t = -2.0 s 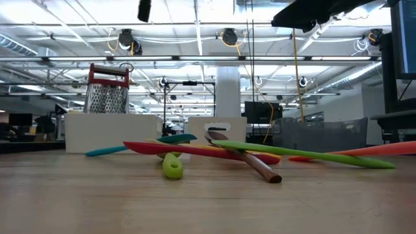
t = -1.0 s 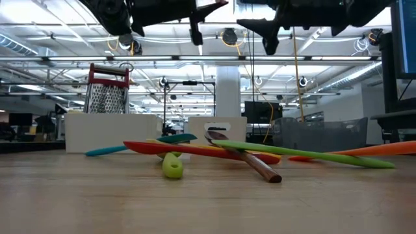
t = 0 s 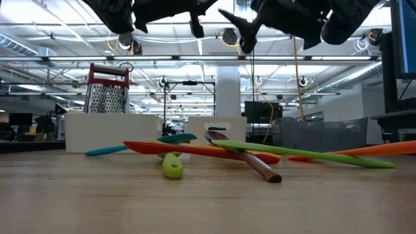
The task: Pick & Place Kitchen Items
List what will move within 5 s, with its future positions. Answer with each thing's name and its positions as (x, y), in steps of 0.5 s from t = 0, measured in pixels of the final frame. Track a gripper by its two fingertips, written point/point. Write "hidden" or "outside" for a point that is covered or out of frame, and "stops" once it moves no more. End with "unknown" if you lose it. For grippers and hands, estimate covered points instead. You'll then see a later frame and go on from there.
pink silicone spatula: hidden hidden (231, 0) (229, 4) (230, 22) (252, 53) (286, 72) (302, 76) (305, 76) (309, 87) (314, 106)
robot's left gripper: outside outside outside outside (227, 21)/outside (224, 42)/(225, 22) (223, 42)/(225, 21) (222, 44)/(225, 24) (222, 44)/(225, 24) (224, 42)/(227, 21) (225, 41)/(228, 20)
robot's right gripper: outside/(220, 7) outside outside outside/(224, 1) (224, 23)/(223, 27) (256, 57)/(257, 60) (301, 86)/(302, 87) (321, 93)/(322, 93) (327, 80)/(327, 79) (339, 86)/(338, 85) (342, 96)/(340, 95)

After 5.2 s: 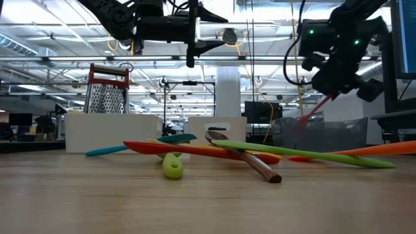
pink silicone spatula: (313, 111) (301, 114) (301, 117) (301, 120) (306, 126) (313, 132) stops
robot's left gripper: (225, 41)/(228, 21) (225, 45)/(228, 25) (225, 47)/(228, 27) (225, 47)/(228, 27) (225, 47)/(228, 27) (225, 46)/(228, 27) (225, 46)/(228, 27) (225, 45)/(228, 28) (227, 38)/(226, 21) (223, 40)/(218, 20) (219, 16)/outside
robot's right gripper: (332, 97)/(330, 96) (318, 100)/(315, 99) (318, 101)/(314, 98) (321, 91)/(313, 85) (320, 84)/(311, 78) (320, 73)/(314, 64) (312, 72)/(314, 62) (296, 74)/(301, 68) (279, 52)/(282, 55) (296, 46)/(296, 57) (346, 55)/(344, 73)

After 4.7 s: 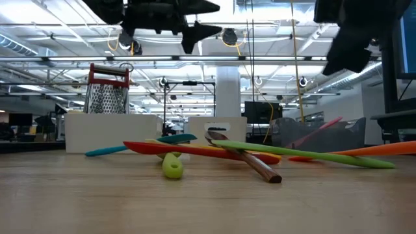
robot's left gripper: (222, 29)/(219, 9) (220, 7)/outside outside outside (110, 5)/outside (90, 27)/outside (89, 29)/outside (89, 37)/(61, 8) stops
robot's right gripper: (324, 59)/(321, 72) (350, 49)/(347, 68) (338, 35)/(332, 56) (323, 15)/(321, 40) (318, 16)/(321, 40) (306, 22)/(312, 44) (294, 14)/(299, 37) outside/(289, 3) (324, 26)/(335, 45) (345, 63)/(366, 74) (344, 55)/(361, 70)

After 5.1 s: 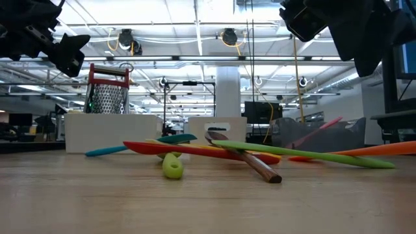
robot's right gripper: (344, 55)/(361, 70) (344, 55)/(361, 70) (344, 55)/(361, 70) (346, 55)/(359, 71) (321, 31)/(332, 54) outside/(293, 20) (257, 12)/(271, 37) (343, 42)/(363, 60) (372, 62)/(397, 80) outside (397, 57)/outside

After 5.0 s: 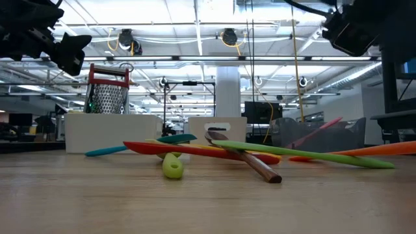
robot's left gripper: (91, 37)/(62, 13) (91, 37)/(62, 13) (91, 37)/(63, 13) (95, 40)/(70, 17) (95, 40)/(69, 17) (95, 40)/(69, 17) (95, 40)/(69, 17) (95, 40)/(69, 17) (94, 40)/(69, 16) (94, 42)/(69, 17) (95, 44)/(71, 21)
robot's right gripper: (397, 57)/outside (379, 94)/(408, 103) (358, 102)/(386, 113) (354, 103)/(381, 114) (355, 103)/(381, 114) (354, 101)/(379, 113) (353, 101)/(378, 114) (341, 92)/(385, 117) (330, 80)/(375, 111) (328, 98)/(376, 124) (351, 129)/(404, 149)

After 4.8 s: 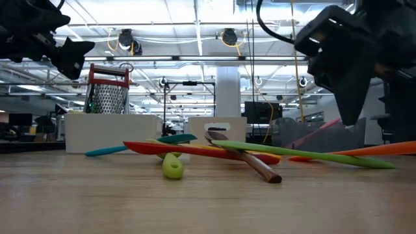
orange silicone brush: (365, 151) (365, 151) (365, 151) (365, 151) (365, 151) (365, 151) (356, 149) (357, 117) (357, 89) (351, 82) (345, 74)
robot's right gripper: (344, 121)/(396, 143) (352, 127)/(406, 148) (348, 128)/(400, 149) (349, 128)/(401, 149) (368, 155)/outside (375, 162)/(408, 171) (371, 159)/(381, 163) (407, 124)/outside outside (408, 81)/(413, 83) (388, 77)/(390, 77)

